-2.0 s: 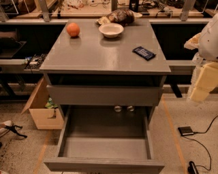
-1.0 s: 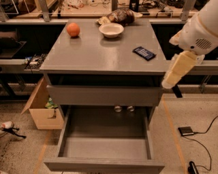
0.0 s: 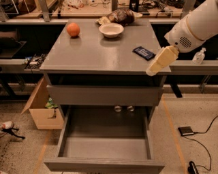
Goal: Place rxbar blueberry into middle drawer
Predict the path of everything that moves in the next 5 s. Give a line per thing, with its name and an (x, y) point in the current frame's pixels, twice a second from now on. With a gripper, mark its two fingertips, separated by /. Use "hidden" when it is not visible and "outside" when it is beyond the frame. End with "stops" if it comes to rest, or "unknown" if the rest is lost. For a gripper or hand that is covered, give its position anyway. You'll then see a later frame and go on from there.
robot gripper with yellow fingers: (149, 73)/(150, 67) (146, 69)/(147, 63) (139, 58)/(141, 52) (132, 57)/(137, 51) (126, 55)/(134, 50) (125, 54)/(135, 48) (126, 53)/(138, 46) (127, 53)/(139, 46) (131, 53)/(140, 47) (134, 54)/(140, 48) (136, 53)/(140, 48)

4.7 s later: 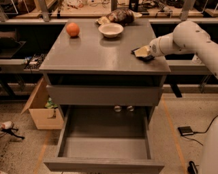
dark blue rxbar blueberry bar: (143, 55) (144, 53) (144, 54) (139, 60) (136, 71) (135, 83) (133, 94) (127, 109) (124, 117) (119, 127) (112, 134)
robot gripper with yellow fingers: (135, 54)/(139, 50) (136, 53)/(140, 48) (136, 53)/(140, 48) (132, 60)/(135, 55) (129, 70)/(133, 65) (127, 83)/(132, 76) (125, 95)/(131, 87) (121, 110)/(126, 102) (118, 118)/(123, 110) (112, 128)/(118, 120) (106, 135)/(111, 128)

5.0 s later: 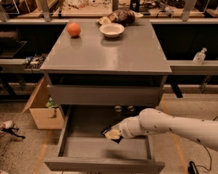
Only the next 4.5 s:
dark blue rxbar blueberry bar: (112, 134) (104, 137) (98, 139) (93, 138) (90, 137) (88, 137) (89, 139) (90, 142) (89, 142) (89, 143)
robot gripper with yellow fingers: (106, 135)/(111, 128) (98, 138)/(104, 131) (93, 139)/(98, 132) (88, 139)/(94, 132) (85, 138)/(91, 131) (84, 138)/(90, 131) (83, 138)/(90, 130) (84, 139)/(93, 129) (88, 139)/(98, 130) (91, 139)/(101, 130)

